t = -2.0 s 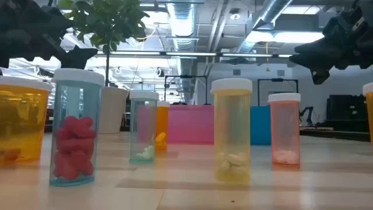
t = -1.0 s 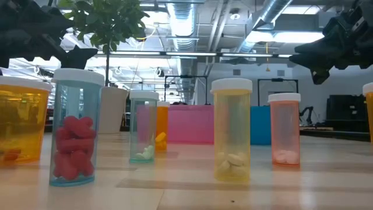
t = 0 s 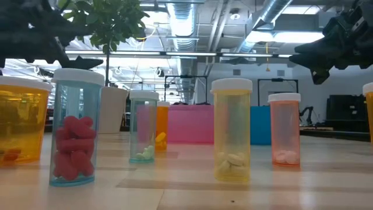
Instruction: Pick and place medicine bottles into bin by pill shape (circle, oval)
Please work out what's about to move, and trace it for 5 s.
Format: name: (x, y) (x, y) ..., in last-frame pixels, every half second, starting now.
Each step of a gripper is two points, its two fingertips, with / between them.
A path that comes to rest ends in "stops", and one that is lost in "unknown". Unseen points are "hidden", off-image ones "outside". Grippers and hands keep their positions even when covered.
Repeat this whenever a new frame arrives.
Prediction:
robot's left gripper: (104, 62)/(95, 36) (105, 69)/(105, 47) (105, 70)/(105, 48) (105, 71)/(106, 47) (106, 49)/(103, 22) (102, 15)/outside (131, 21)/outside (98, 4)/outside outside outside outside
robot's right gripper: (295, 54)/(291, 62) (295, 53)/(291, 61) (295, 51)/(290, 60) (294, 43)/(290, 52) (295, 30)/(290, 40) (297, 11)/(292, 23) (297, 12)/(292, 23) (297, 14)/(291, 25) outside outside outside

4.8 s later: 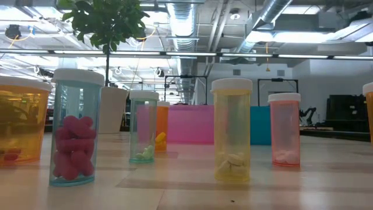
wide amber pill bottle: (19, 120) (19, 120) (19, 120) (19, 120) (19, 120) (19, 117) (23, 100) (39, 88) (103, 96) (168, 103) hidden
robot's left gripper: outside (64, 38)/outside (79, 59)/(25, 26) (67, 65)/outside (57, 90)/outside (43, 107)/outside (42, 106)/outside (70, 57)/(63, 38) (150, 60)/(159, 52) (178, 94)/(185, 94) (181, 109)/(188, 111)
robot's right gripper: outside outside outside/(265, 1) outside/(265, 1) outside/(264, 0) outside/(264, 0) outside/(264, 0) outside/(264, 1) outside/(262, 6) (263, 3)/(261, 9) (263, 3)/(261, 9)

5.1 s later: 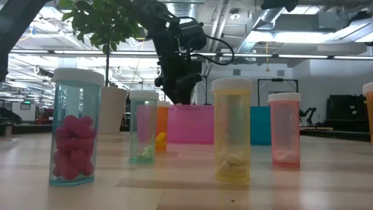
small orange pill bottle: (160, 126) (160, 126) (160, 126) (160, 126) (160, 126) (160, 126) (160, 126) (160, 126) (160, 126) (160, 126) (159, 87)
robot's left gripper: (181, 109)/(187, 111) (181, 115)/(187, 118) (182, 105)/(192, 108) (176, 58)/(184, 49) (171, 20)/outside (168, 74)/(164, 56) (175, 91)/(171, 79) (169, 110)/(164, 103) (168, 112)/(163, 109) (167, 117)/(163, 115) (169, 106)/(168, 103)

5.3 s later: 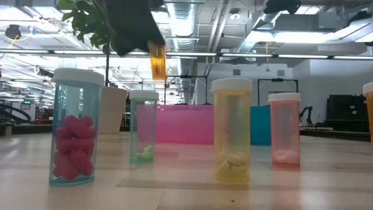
robot's left gripper: (163, 54)/(165, 46) (185, 49)/(189, 45) (210, 96)/(216, 95) (210, 114)/(214, 114) (206, 120)/(211, 121) (208, 119)/(214, 120) (206, 113)/(215, 114) (199, 64)/(205, 59) (167, 4)/outside (137, 6)/outside (117, 44)/outside

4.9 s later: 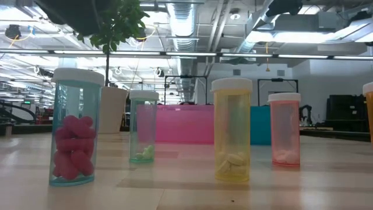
blue bottle with red pills: (75, 127) (75, 127) (75, 127) (76, 120) (109, 64) (150, 21) (178, 73) hidden hidden hidden hidden
robot's left gripper: (101, 37)/outside (123, 71)/(103, 40) (108, 104)/(70, 88) (96, 103)/(77, 96) (80, 25)/(64, 0) (166, 21)/(170, 14) (180, 79)/(184, 78) (171, 106)/(175, 106) (172, 117)/(175, 118) stops

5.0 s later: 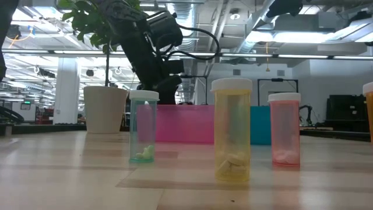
amber pill bottle with white cap: (370, 113) (370, 113) (370, 113) (370, 113) (370, 113) (370, 113) (370, 113) (365, 106) (341, 72) (318, 38) (298, 10)
robot's left gripper: (170, 116)/(176, 118) (180, 96)/(186, 98) (193, 62)/(200, 61) (228, 21)/(237, 10) (292, 10)/outside outside outside outside outside outside (265, 3)/outside
robot's right gripper: (269, 11)/(267, 17) (269, 11)/(267, 17) (272, 15)/(270, 20) (293, 21)/(290, 28) stops

